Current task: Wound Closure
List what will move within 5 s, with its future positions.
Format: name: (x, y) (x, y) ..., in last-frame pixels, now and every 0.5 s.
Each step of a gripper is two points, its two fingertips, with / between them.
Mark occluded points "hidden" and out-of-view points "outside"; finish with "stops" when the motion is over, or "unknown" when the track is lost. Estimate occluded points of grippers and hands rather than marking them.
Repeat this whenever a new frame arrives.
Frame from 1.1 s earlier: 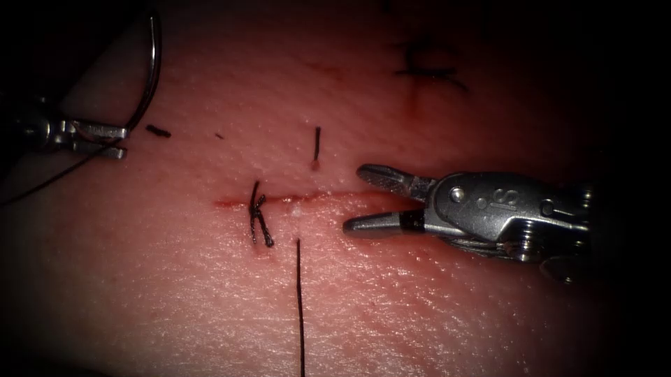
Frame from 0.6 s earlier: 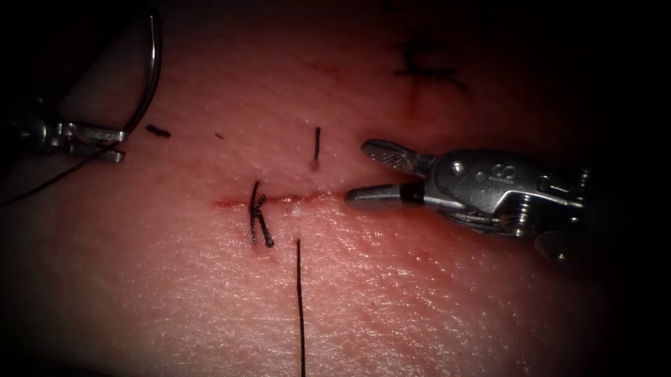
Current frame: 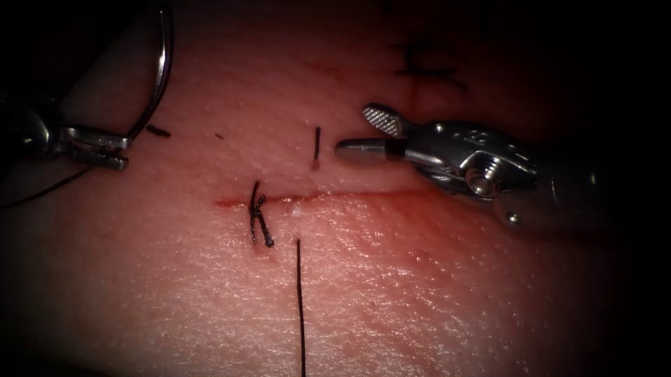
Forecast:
curved suture needle: (160, 75) (163, 74) (164, 73) (165, 73) (169, 75) (170, 76) (169, 75) (173, 69) (178, 68) (182, 72) (186, 78)
left gripper: (130, 143)/(127, 164) (131, 146)/(127, 166) (131, 146)/(127, 166) (132, 145)/(129, 165) (139, 144)/(136, 163) (143, 141)/(139, 161) (144, 138)/(141, 158) (151, 128)/(148, 147) (160, 128)/(155, 146) (146, 94)/(132, 139) (118, 34)/(91, 124)
right gripper: (365, 109)/(335, 148) (330, 112)/(298, 149) (309, 117)/(289, 139) (295, 116)/(289, 124) (299, 90)/(291, 98) (307, 69)/(289, 85) (319, 53)/(284, 82) (376, 72)/(339, 110) (401, 116)/(376, 173) (395, 135)/(375, 200) (387, 143)/(368, 209)

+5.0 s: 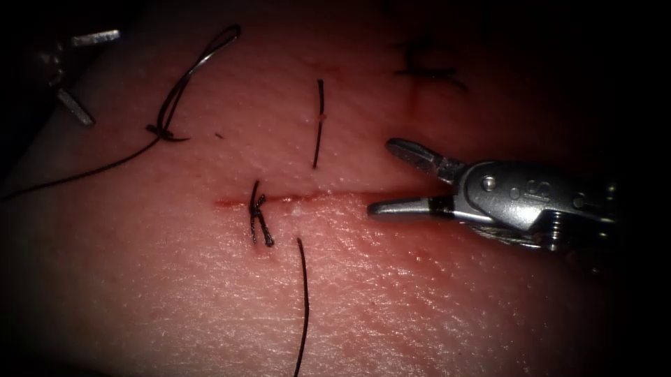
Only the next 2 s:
left gripper: (118, 34)/(91, 124) (69, 50)/(49, 141) (109, 119)/(88, 205) (122, 158)/(105, 252) (217, 207)/(209, 256)

